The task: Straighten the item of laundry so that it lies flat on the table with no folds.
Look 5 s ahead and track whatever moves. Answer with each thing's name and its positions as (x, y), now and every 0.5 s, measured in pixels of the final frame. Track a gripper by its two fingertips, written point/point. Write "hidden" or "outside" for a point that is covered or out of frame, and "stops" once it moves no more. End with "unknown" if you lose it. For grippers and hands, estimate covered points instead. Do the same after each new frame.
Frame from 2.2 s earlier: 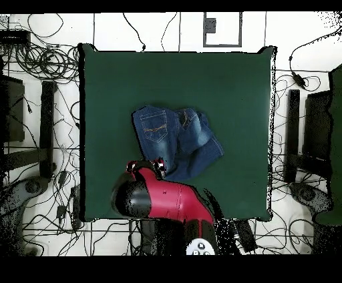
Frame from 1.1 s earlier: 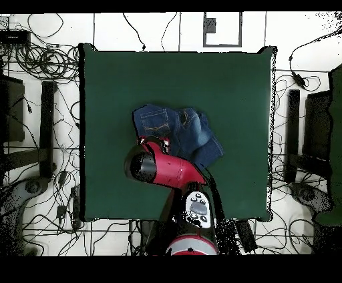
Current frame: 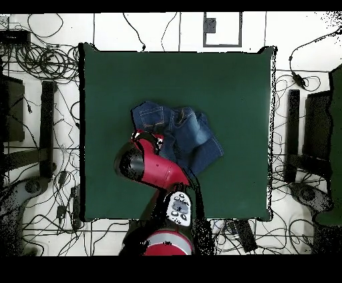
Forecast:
blue denim jeans: (175, 139) (172, 139) (163, 144) (150, 151) (134, 160) (117, 168) (97, 169) (76, 169) (66, 171) (52, 173) (40, 181)
gripper: (155, 132)/(155, 132) (153, 133)/(153, 133) (137, 143)/(137, 143) (123, 158)/(123, 158) (108, 170)/(108, 170) (90, 177)/(90, 177) (74, 176)/(74, 176) (54, 175)/(54, 175) (34, 175)/(34, 175) (18, 180)/(18, 180) outside

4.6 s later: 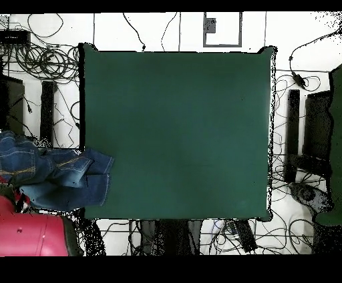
blue denim jeans: (49, 175) (37, 183) (26, 179) (16, 176) (21, 165) (58, 137) (92, 137) (107, 142) (119, 148) (123, 155) (120, 156)
gripper: (14, 182)/(14, 182) outside outside outside outside (54, 142)/(54, 142) (93, 150)/(93, 150) (118, 153)/(118, 153) (149, 156)/(149, 156) (156, 172)/(156, 172) (149, 176)/(149, 176)

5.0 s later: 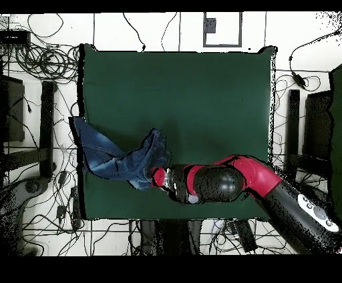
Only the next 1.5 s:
blue denim jeans: (120, 156) (121, 148) (113, 140) (109, 140)
gripper: (149, 176)/(149, 176) (141, 159)/(141, 159) (127, 150)/(127, 150) (119, 152)/(119, 152)

